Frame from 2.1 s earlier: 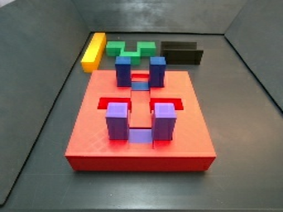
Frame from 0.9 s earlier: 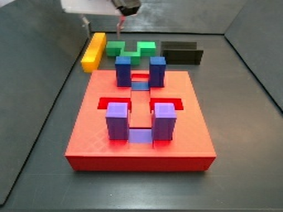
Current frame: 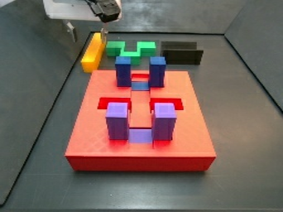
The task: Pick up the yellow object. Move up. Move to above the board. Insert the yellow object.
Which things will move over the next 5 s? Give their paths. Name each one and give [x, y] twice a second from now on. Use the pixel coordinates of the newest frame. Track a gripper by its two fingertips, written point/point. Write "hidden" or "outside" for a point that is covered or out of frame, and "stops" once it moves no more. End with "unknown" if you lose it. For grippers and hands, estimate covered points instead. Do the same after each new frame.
yellow bar: [94, 52] [94, 52] [94, 52] [94, 52] [94, 52] [94, 52] [94, 52] [94, 52] [90, 52] [88, 52] [88, 52]
gripper: [102, 41]/[76, 41] [107, 42]/[81, 41] [105, 48]/[79, 47] [100, 52]/[75, 50] [101, 50]/[75, 49] [101, 50]/[75, 48] [101, 50]/[76, 49] [101, 50]/[76, 49] [101, 50]/[76, 49] [95, 49]/[83, 49] [93, 50]/[81, 49]

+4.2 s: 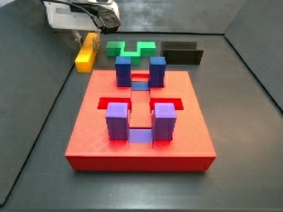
yellow bar: [88, 52] [88, 52] [88, 52] [88, 50] [84, 26] hidden hidden hidden hidden [153, 4] [141, 42]
gripper: [94, 49]/[83, 49] [94, 49]/[83, 49] [94, 49]/[82, 49] [94, 49]/[83, 48] [94, 30]/[82, 30] outside outside outside outside outside [165, 35]/[141, 34]

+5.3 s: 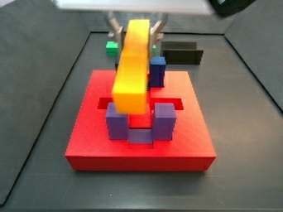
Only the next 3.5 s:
yellow bar: [134, 65] [134, 69] [138, 72] [149, 72] [144, 76] [142, 79] [145, 86] [145, 90]
gripper: [148, 54]/[124, 53] [146, 61]/[123, 60] [149, 61]/[127, 61] [160, 62]/[138, 62] [154, 66]/[132, 65] [151, 68]/[130, 68] [154, 76]/[132, 76] [152, 84]/[132, 83]

